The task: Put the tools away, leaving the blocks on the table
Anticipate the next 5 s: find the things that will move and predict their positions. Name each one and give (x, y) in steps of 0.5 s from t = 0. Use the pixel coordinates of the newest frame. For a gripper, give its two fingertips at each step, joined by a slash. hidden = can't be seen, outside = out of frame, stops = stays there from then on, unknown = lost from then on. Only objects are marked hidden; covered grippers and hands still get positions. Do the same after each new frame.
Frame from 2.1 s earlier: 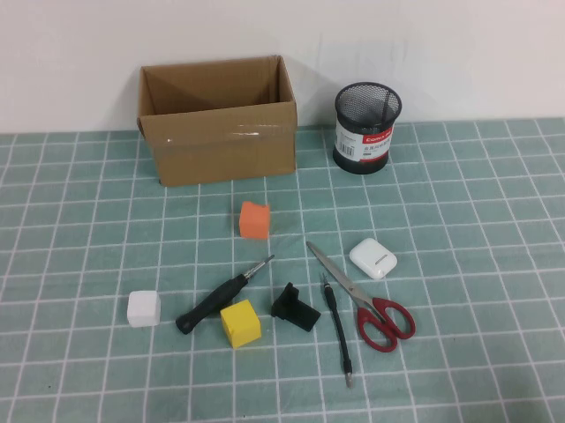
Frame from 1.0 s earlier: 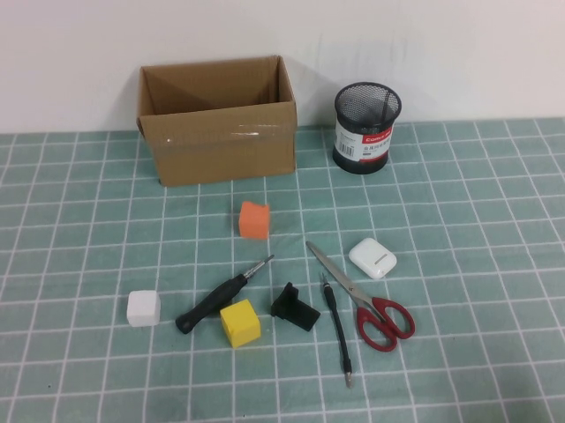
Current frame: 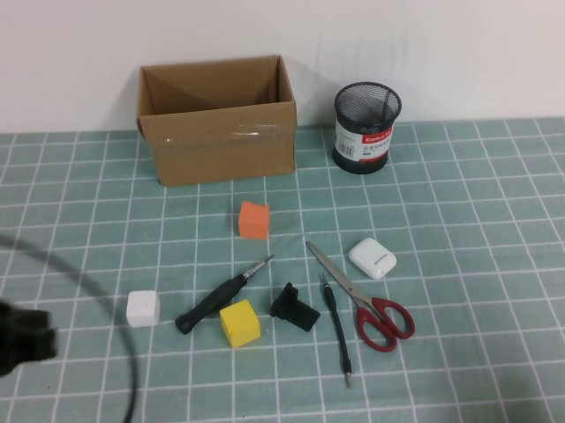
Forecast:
thick black screwdriver: (220, 298) (220, 298) (219, 298) (219, 299) (218, 300) (244, 247) (269, 194) (299, 144) (346, 104) (392, 65) (387, 64)
robot's left gripper: (39, 321)/(39, 321) (180, 274)/(180, 274) (209, 267)/(225, 282) (213, 286)/(228, 303) (216, 298)/(222, 308) (222, 241)/(232, 251) (229, 195)/(241, 207) (273, 144)/(288, 154) (347, 56)/(363, 62) (400, 57)/(414, 62) (373, 72)/(387, 76)

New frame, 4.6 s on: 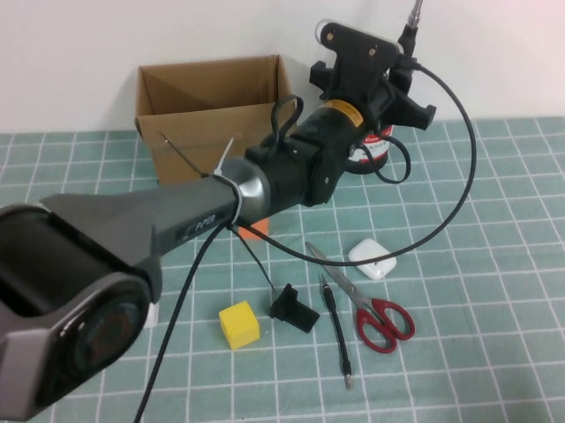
thick black screwdriver: (402, 57) (383, 66) (365, 75) (367, 87) (370, 99) hidden hidden (371, 104) stops
robot's left gripper: (398, 59)/(412, 64) (370, 76)/(384, 79) (362, 78)/(375, 80) (361, 82)/(381, 85) (370, 62)/(389, 66) (349, 91)/(364, 96) (421, 129)/(436, 136) (352, 296)/(367, 303) (319, 284)/(349, 293) (317, 290)/(348, 297) (316, 288)/(345, 294)

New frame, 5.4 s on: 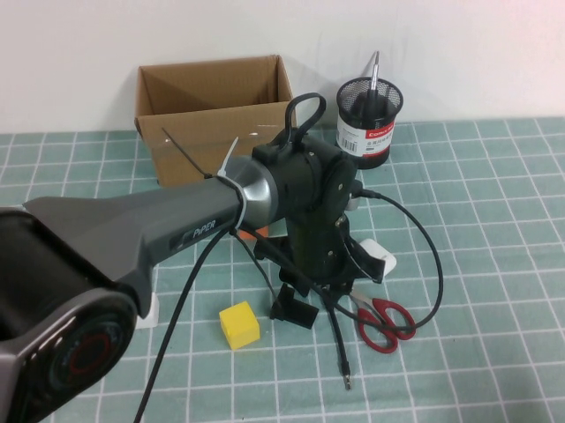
thin black pen-like tool: (336, 331) (325, 326) (313, 320) (325, 269) (373, 148) (387, 70) (373, 78) hidden hidden (358, 106) (358, 106)
black plastic bracket: (294, 308) (286, 311) (279, 314) (275, 315) stops
robot's left gripper: (311, 295)/(336, 300) (310, 302)/(334, 308) (311, 312)/(323, 316) (324, 244)/(329, 246) (385, 128)/(389, 131) (395, 17)/(400, 18) (375, 47)/(380, 48) (368, 69)/(387, 76) (398, 105)/(408, 111) (254, 182)/(254, 182) (170, 269)/(170, 270)

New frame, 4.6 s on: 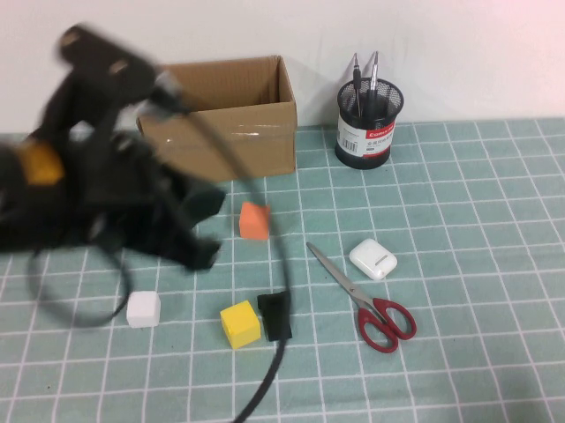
robot's left gripper: (217, 197)/(218, 197) (158, 264)/(158, 265) outside outside outside/(0, 400) stops
robot's right gripper: outside outside outside outside outside outside outside outside (522, 264)/(522, 264) (354, 286)/(355, 286) (342, 285)/(357, 272)

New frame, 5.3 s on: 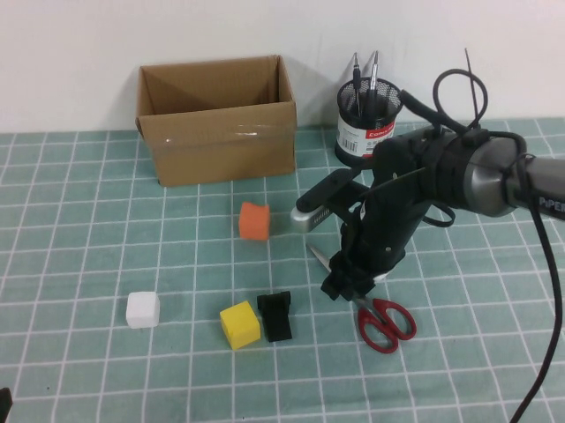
red-handled scissors: (367, 303) (368, 302) (333, 205) (257, 60) (225, 63) hidden hidden hidden hidden hidden hidden
robot's right gripper: (346, 290)/(361, 276) (345, 290)/(355, 280) (327, 212)/(331, 208) (224, 13)/(228, 8) (214, 50)/(218, 42) (209, 35)/(221, 10) (288, 24)/(289, 24) outside outside outside outside

